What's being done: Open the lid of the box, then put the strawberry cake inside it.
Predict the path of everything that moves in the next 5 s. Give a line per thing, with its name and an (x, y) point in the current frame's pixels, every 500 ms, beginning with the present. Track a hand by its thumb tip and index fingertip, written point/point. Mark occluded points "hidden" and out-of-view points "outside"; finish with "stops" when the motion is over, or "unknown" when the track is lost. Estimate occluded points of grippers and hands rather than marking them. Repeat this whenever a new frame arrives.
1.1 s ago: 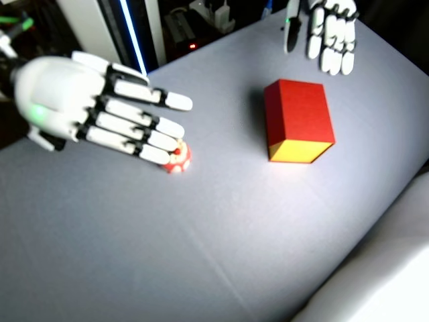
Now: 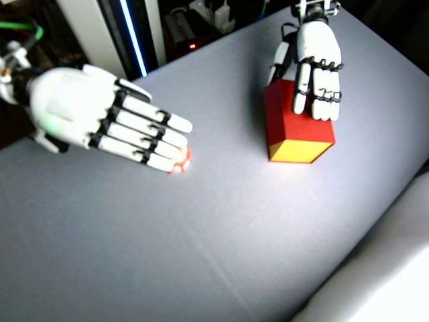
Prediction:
red and yellow lidded box: (298, 121) (299, 125) (300, 127) (315, 125) (315, 131) (307, 137) stops
left robot hand: (150, 99)/(191, 127) (151, 99)/(191, 129) (151, 99)/(191, 129) (152, 99)/(191, 129) (153, 99)/(191, 129) (151, 110)/(192, 138) (158, 124)/(194, 145) (173, 134)/(196, 146) (211, 129)/(226, 133) (281, 102)/(294, 102) (325, 92)/(339, 91)
right robot hand: (269, 85)/(298, 112) (272, 86)/(310, 110) (286, 76)/(337, 97) (322, 66)/(385, 83) (359, 61)/(420, 75) (335, 65)/(385, 73) (307, 61)/(346, 68) (300, 50)/(331, 57) (297, 43)/(325, 50) (300, 43)/(330, 50) (299, 45)/(330, 53)

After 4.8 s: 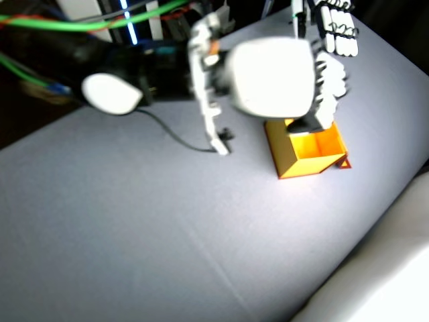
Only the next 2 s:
left robot hand: (320, 86)/(334, 85) (332, 101)/(347, 100) (342, 110)/(360, 109) (333, 99)/(365, 91) (296, 89)/(342, 83)
right robot hand: (299, 44)/(330, 52) (299, 45)/(331, 54) (299, 46)/(332, 56) (300, 44)/(336, 52) (301, 40)/(341, 45)

